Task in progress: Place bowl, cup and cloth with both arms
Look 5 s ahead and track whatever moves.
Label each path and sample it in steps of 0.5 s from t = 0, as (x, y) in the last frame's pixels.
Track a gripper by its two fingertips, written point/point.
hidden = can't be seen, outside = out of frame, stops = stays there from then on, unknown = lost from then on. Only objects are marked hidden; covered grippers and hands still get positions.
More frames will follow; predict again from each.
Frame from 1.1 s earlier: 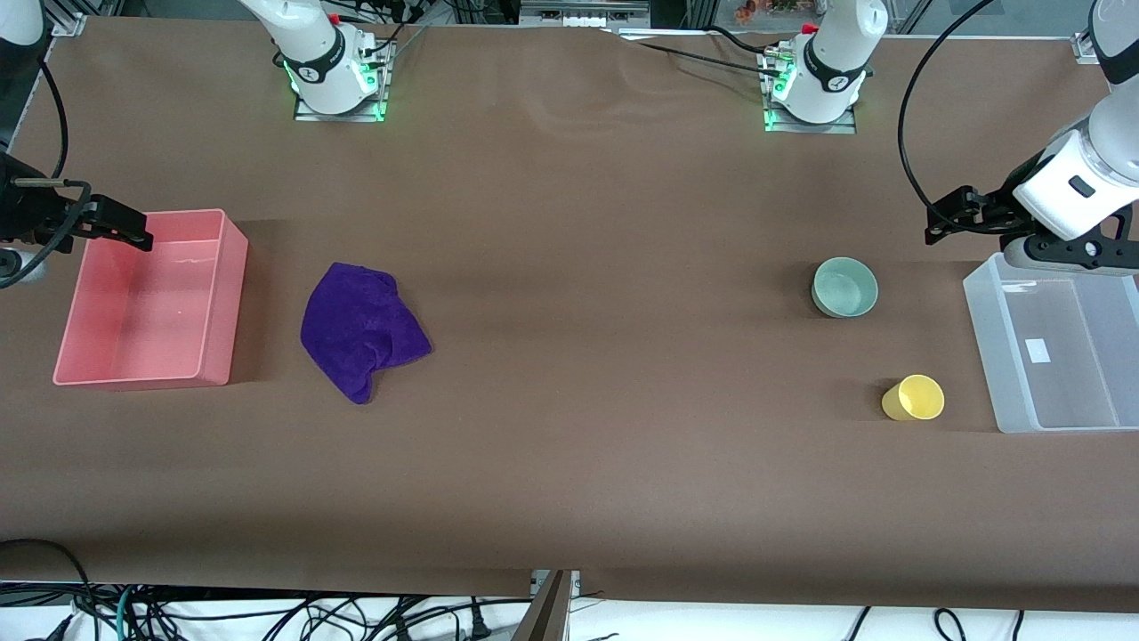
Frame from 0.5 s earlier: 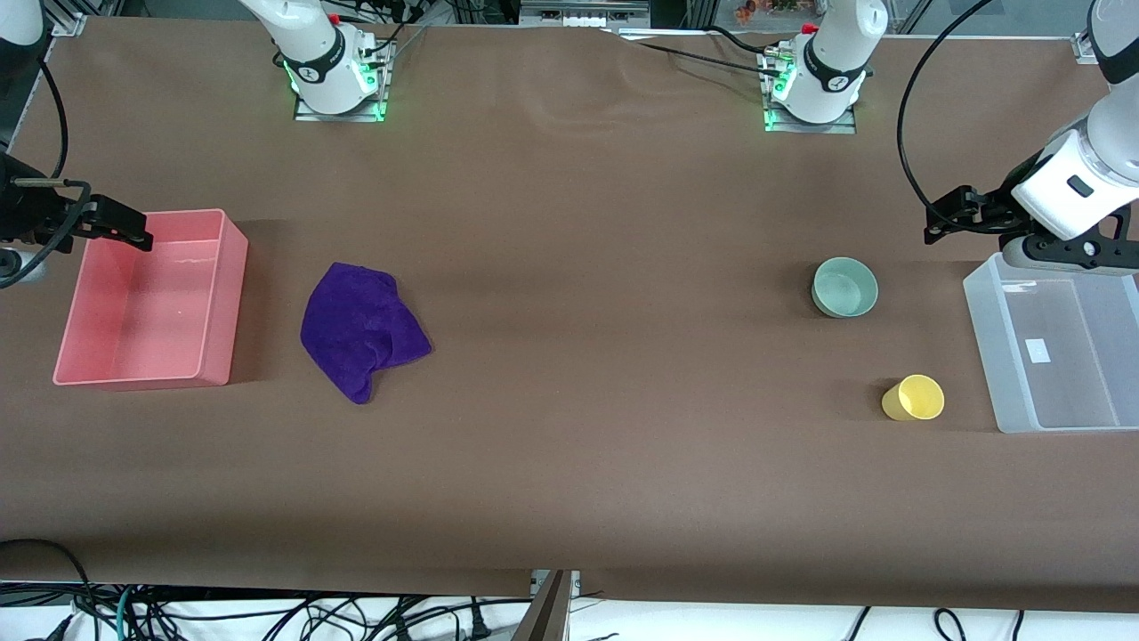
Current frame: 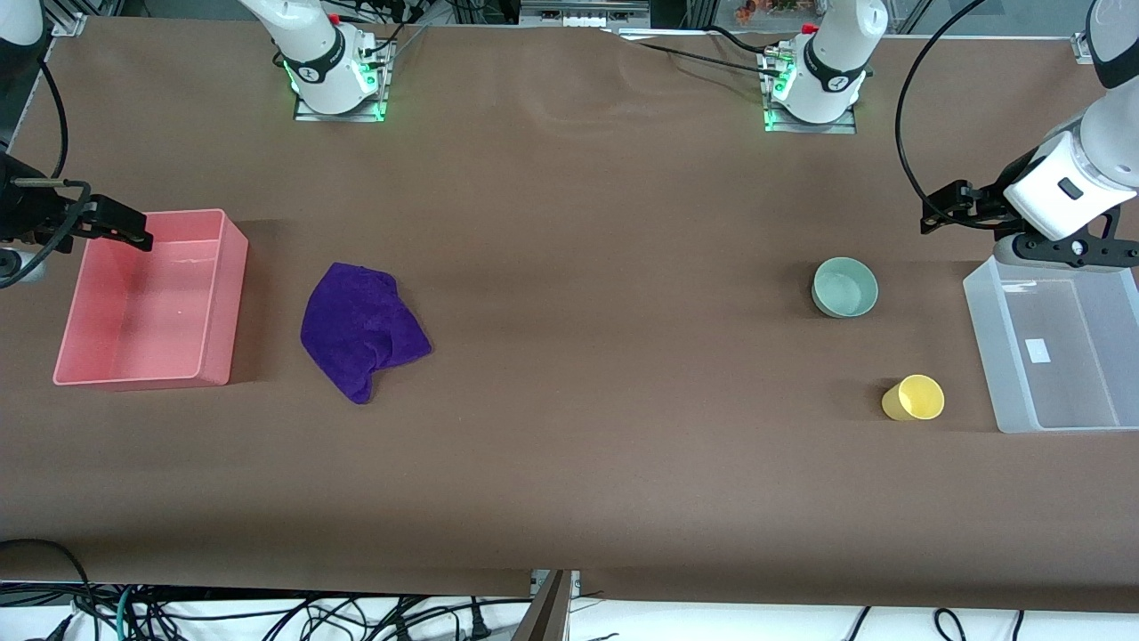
purple cloth: (361, 328) (361, 328) (361, 328) (361, 328) (361, 328) (362, 329) (361, 336) (349, 345) (289, 327) (206, 290) (137, 260)
pale green bowl: (844, 287) (844, 287) (844, 287) (843, 288) (842, 289) (863, 283) (942, 271) (1044, 279) (1058, 303) (1050, 311) (1043, 317)
robot's left gripper: (926, 227)/(993, 232) (930, 227)/(989, 227) (902, 282)/(952, 280) (859, 299)/(902, 301) (859, 294)/(871, 295) (875, 291)/(877, 291) (978, 281)/(980, 282) (1078, 288)/(1080, 289) (1079, 321)/(1081, 322) (1074, 324)/(1101, 335) (1043, 341)/(1096, 370)
robot's right gripper: (73, 246)/(147, 244) (75, 247)/(148, 245) (157, 287)/(222, 279) (304, 344)/(355, 332) (340, 338)/(385, 325) (352, 342)/(395, 329) (367, 349)/(380, 345) (328, 351)/(329, 350) (232, 286)/(233, 286) (53, 223)/(54, 223) (99, 239)/(105, 236)

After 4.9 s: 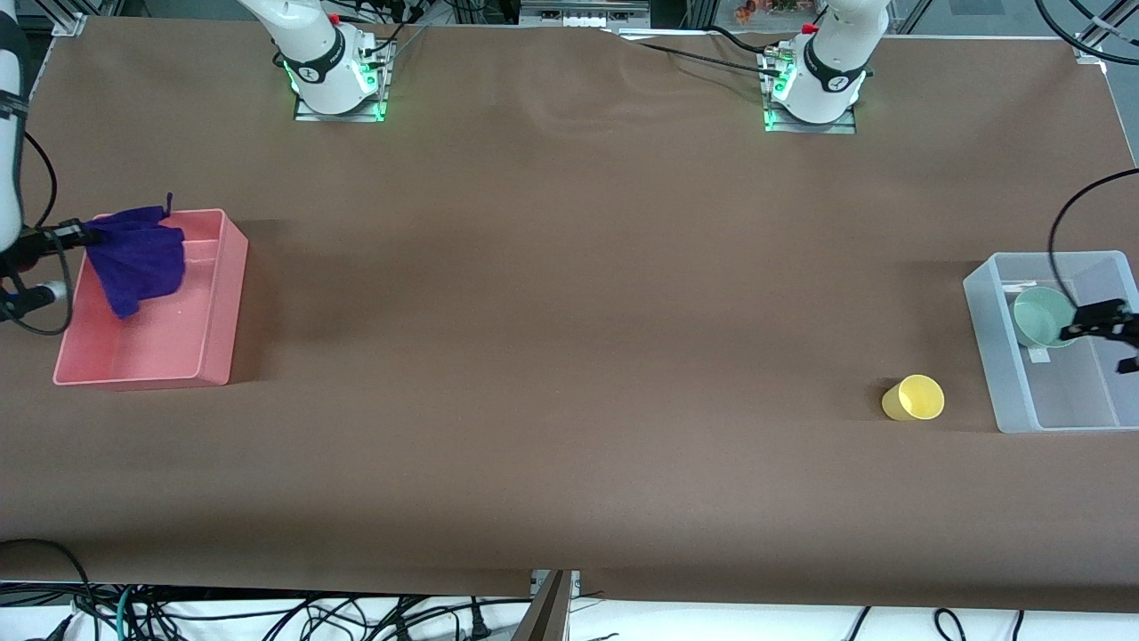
purple cloth: (135, 258) (150, 269) (164, 279) (179, 290) stops
yellow cup: (913, 399) (914, 395) (914, 392) (915, 388) (1000, 345) (1090, 299) (1075, 309) (1057, 320) stops
robot's left gripper: (1061, 336)/(1115, 365) (948, 372)/(996, 396) (921, 382)/(944, 392) (933, 390)/(935, 391) (1048, 325)/(1051, 326) (1124, 296)/(1126, 297) (1094, 321)/(1096, 321) (1098, 316)/(1137, 332) (1030, 286)/(1099, 307) (971, 268)/(1036, 289) (946, 237)/(1016, 245)
robot's right gripper: (95, 237)/(98, 236) (75, 254)/(113, 238) (76, 257)/(143, 241) (20, 248)/(99, 234) (60, 229)/(136, 222) stops

